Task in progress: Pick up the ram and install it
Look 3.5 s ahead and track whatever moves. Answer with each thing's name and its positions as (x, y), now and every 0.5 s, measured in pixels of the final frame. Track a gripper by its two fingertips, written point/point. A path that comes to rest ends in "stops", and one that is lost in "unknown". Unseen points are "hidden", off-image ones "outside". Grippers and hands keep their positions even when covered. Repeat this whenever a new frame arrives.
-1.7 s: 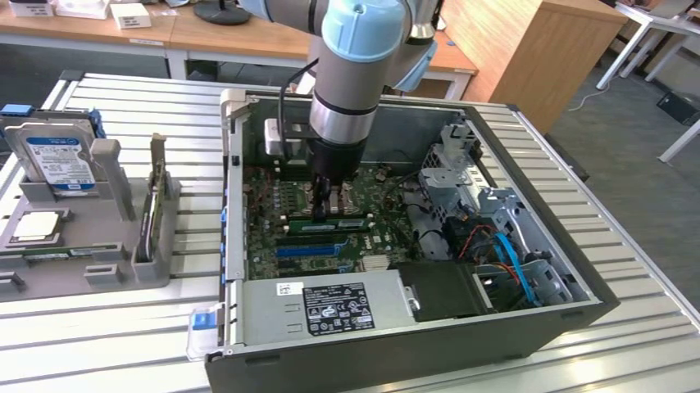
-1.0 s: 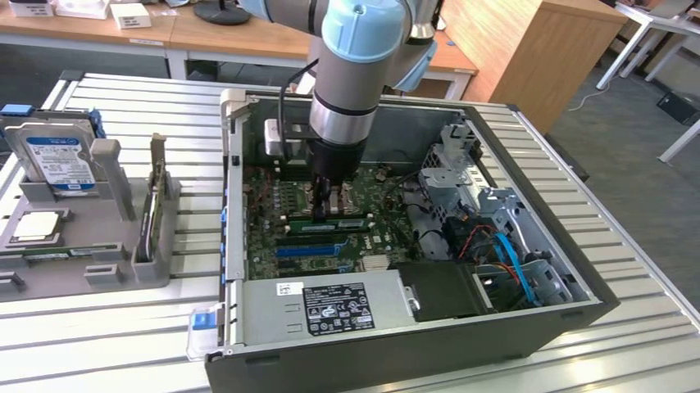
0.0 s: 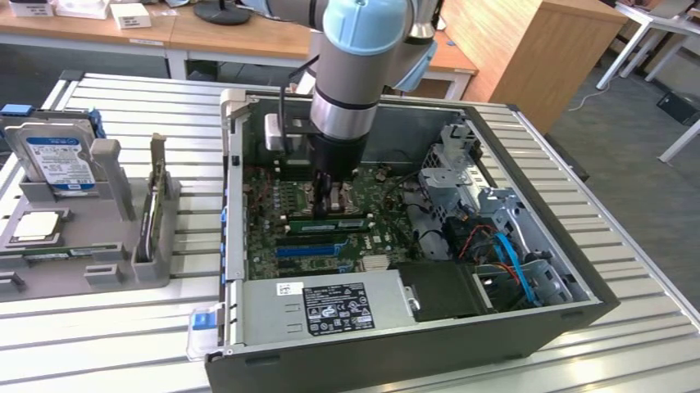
black robot gripper: (319, 219)/(319, 216) (320, 216)/(320, 213) (321, 212)/(321, 209) (322, 209)/(322, 205) (322, 209)/(322, 205) (327, 208)/(327, 204) (333, 207)/(333, 204) (340, 207)/(340, 204)

